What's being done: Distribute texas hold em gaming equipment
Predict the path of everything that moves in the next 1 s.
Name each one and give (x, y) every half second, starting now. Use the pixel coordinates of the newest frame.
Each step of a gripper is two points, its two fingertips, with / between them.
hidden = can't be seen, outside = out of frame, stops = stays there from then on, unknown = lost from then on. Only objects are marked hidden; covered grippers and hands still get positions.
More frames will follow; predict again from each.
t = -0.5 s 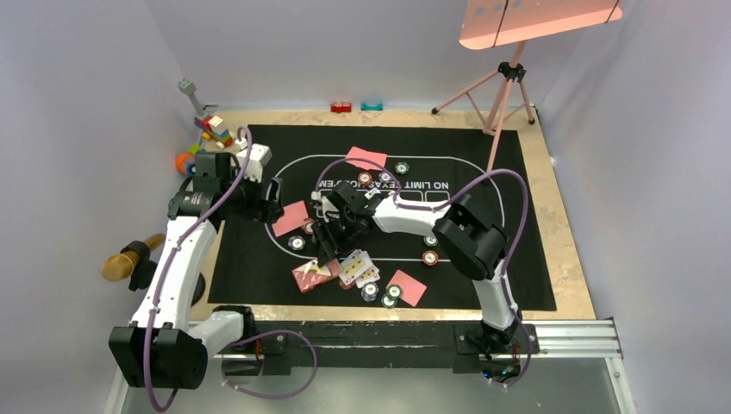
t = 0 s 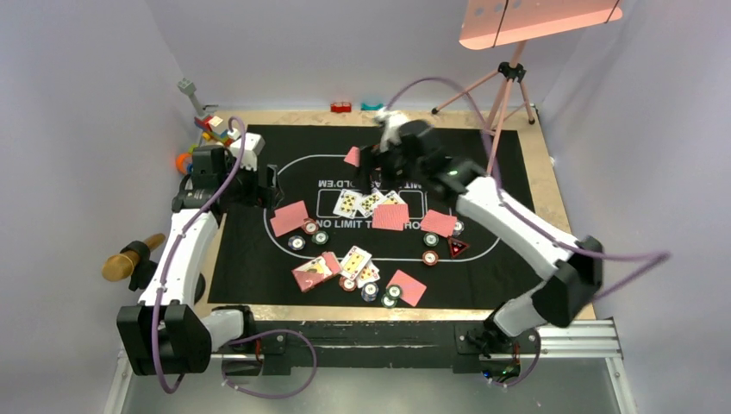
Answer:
right gripper: (361, 189)/(380, 190) (423, 180)/(436, 185) (463, 188)/(474, 193)

